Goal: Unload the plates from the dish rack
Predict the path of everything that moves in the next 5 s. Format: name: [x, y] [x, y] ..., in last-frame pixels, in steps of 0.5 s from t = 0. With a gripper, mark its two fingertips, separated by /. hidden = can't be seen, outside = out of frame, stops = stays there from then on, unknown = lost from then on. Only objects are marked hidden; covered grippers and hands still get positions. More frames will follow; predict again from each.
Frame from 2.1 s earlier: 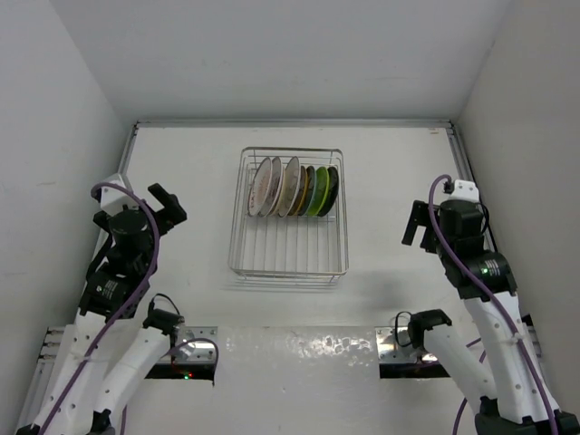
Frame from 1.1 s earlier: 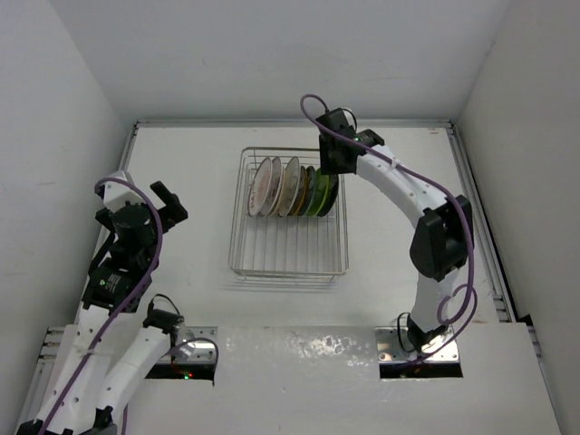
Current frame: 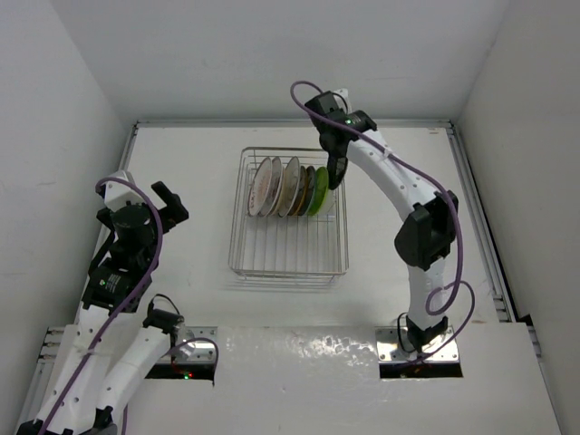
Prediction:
black plate: [337, 165] [404, 169] [392, 175] [391, 175] [391, 175] [391, 175] [391, 175] [391, 175] hidden hidden hidden
lime green plate: [318, 191] [318, 191] [318, 191] [318, 191] [318, 191] [343, 172] [376, 146] [406, 168] [399, 172] [393, 175] [392, 175]
robot's left gripper: [141, 211]/[174, 195] [142, 211]/[176, 195] [146, 210]/[180, 195] [148, 209]/[182, 196] [148, 209]/[182, 196] [149, 209]/[182, 196] stops
robot's right gripper: [350, 149]/[350, 149] [424, 162]/[424, 162] [400, 172]/[416, 188] [344, 163]/[370, 166] [327, 185]/[340, 184] [332, 175]/[332, 175] [396, 139]/[396, 139] [421, 171]/[421, 171] [405, 164]/[423, 184] [324, 175]/[353, 175] [316, 181]/[328, 180]

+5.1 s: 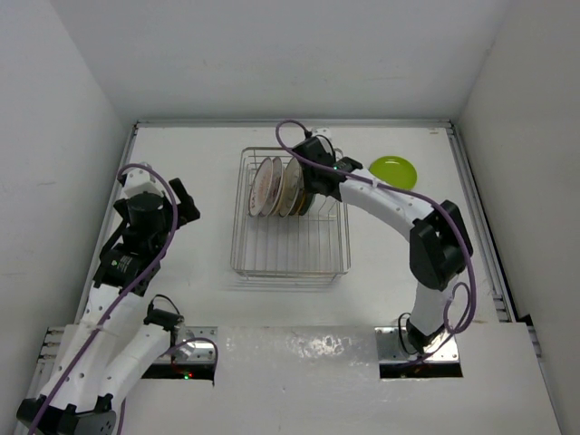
blue patterned plate: [308, 190] [309, 189] [357, 146] [416, 162] [399, 174] [392, 174] stops
yellow patterned plate: [300, 190] [300, 190] [300, 190] [300, 190] [300, 190] [300, 190] [299, 190] [299, 190] [300, 190] [302, 187] [315, 173]
robot's right gripper: [316, 182]/[327, 181] [321, 175]/[321, 175] [375, 134]/[375, 134] [438, 169]/[438, 169] [409, 166]/[427, 187] [323, 171]/[351, 174] [309, 185]/[323, 186] [310, 182]/[324, 182] [308, 168]/[322, 169] [309, 178]/[314, 178] [319, 154]/[319, 154]

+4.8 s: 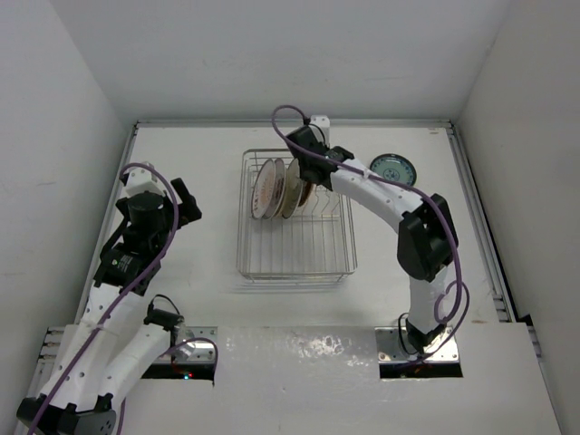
yellow patterned plate: [305, 182] [334, 153] [381, 168] [400, 175] [393, 173] [393, 173] [393, 173] [393, 173] [393, 173] hidden hidden
white plate with dark rim and emblem: [292, 188] [291, 188] [292, 188] [292, 188] [292, 188] [292, 188] [295, 181] [290, 183] [279, 194] [283, 189] [285, 186]
robot's left gripper: [155, 209]/[189, 197] [155, 209]/[189, 197] [155, 209]/[189, 197] [156, 209]/[190, 197] [157, 209]/[191, 198] [157, 209]/[191, 198] [157, 209]/[190, 197] [174, 203]/[206, 196] [240, 179]/[258, 178] [255, 179]/[255, 179] [263, 184]/[263, 184]
robot's right gripper: [315, 168]/[316, 168] [357, 139]/[357, 139] [429, 175]/[429, 175] [406, 161]/[422, 183] [327, 160]/[358, 164] [295, 171]/[310, 168] [308, 172]/[308, 172] [333, 131]/[333, 131] [303, 169]/[303, 169] [309, 163]/[309, 163] [301, 159]/[301, 159]

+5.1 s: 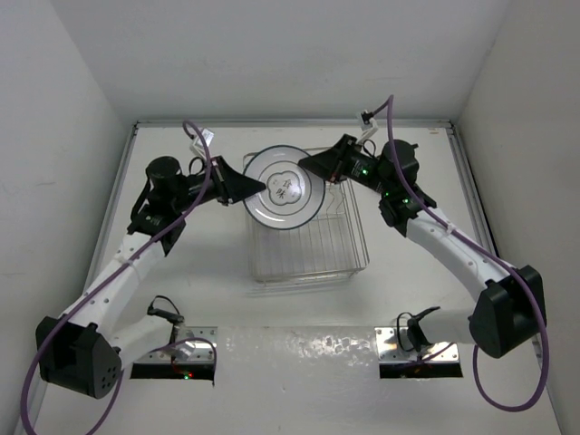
white plate with dark rim and emblem: [284, 187] [238, 186] [200, 194] stops
white plate with red characters: hidden [278, 190] [278, 190] [279, 190] [283, 186] [286, 177] stops
white plate with orange sunburst: hidden [267, 191] [267, 191] [268, 191] [273, 187] [276, 178] stops
small cream plate: hidden hidden [285, 194] [285, 194] [289, 189] [291, 181] stops
wire dish rack: [304, 217] [304, 217] [304, 217] [304, 216] [306, 213] [306, 205] stops
robot's left gripper: [261, 183]/[261, 183] [177, 177]/[178, 177] [181, 205]/[186, 194] [169, 209]/[183, 182] [156, 202]/[178, 179] [159, 206]/[184, 187] [148, 207]/[176, 190] stops
robot's right gripper: [300, 160]/[302, 160] [322, 174]/[351, 179] [339, 157]/[365, 156] [345, 156]/[359, 157] [353, 161]/[353, 161] [354, 154]/[369, 157] [337, 135]/[368, 139] [291, 160]/[302, 160] [291, 156]/[299, 156] [296, 158]/[302, 158] [297, 160]/[299, 160]

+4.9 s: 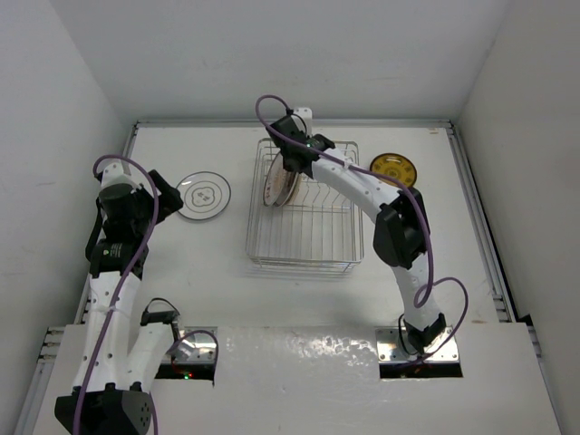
white plate with red characters: [286, 177] [286, 177] [296, 160] [310, 150] [284, 184] [261, 186] [229, 169] [200, 190] [203, 194] stops
robot's left gripper: [145, 207]/[174, 191] [145, 207]/[174, 191] [144, 207]/[174, 191] [168, 194]/[194, 182] [224, 179]/[242, 176] [242, 186]/[242, 186] [194, 174]/[194, 174] [181, 197]/[181, 196] [176, 214]/[191, 190] [155, 193]/[177, 170] [144, 211]/[173, 194]
robot's right gripper: [298, 161]/[301, 161] [298, 160]/[298, 160] [306, 140]/[306, 140] [345, 119]/[345, 119] [301, 170]/[301, 170] [292, 165]/[292, 165] [302, 157]/[329, 161] [313, 176]/[342, 176] [294, 167]/[325, 165] [279, 172]/[301, 169] [282, 169]/[289, 168]

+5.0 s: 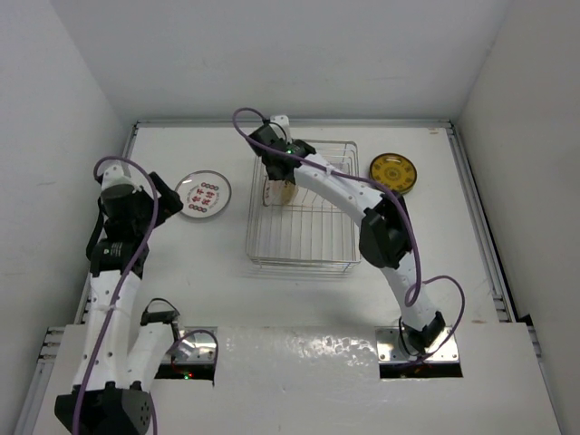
white plate with orange sunburst: [275, 178] [276, 176] [295, 153] [271, 176] [245, 170] [197, 178] [202, 194] stops
robot's left gripper: [144, 211]/[173, 194] [144, 213]/[173, 196] [165, 197]/[192, 185] [216, 171]/[230, 170] [237, 175]/[237, 175] [179, 194]/[179, 193] [182, 215]/[197, 191] [170, 207]/[189, 184] [154, 208]/[182, 192] stops
robot's right gripper: [282, 169]/[289, 168] [289, 163]/[289, 163] [312, 139]/[312, 139] [295, 164]/[295, 164] [272, 163]/[283, 161] [311, 168]/[341, 171] [317, 174]/[348, 173] [286, 172]/[316, 168] [301, 176]/[309, 175] [305, 169]/[305, 169] [314, 153]/[314, 153]

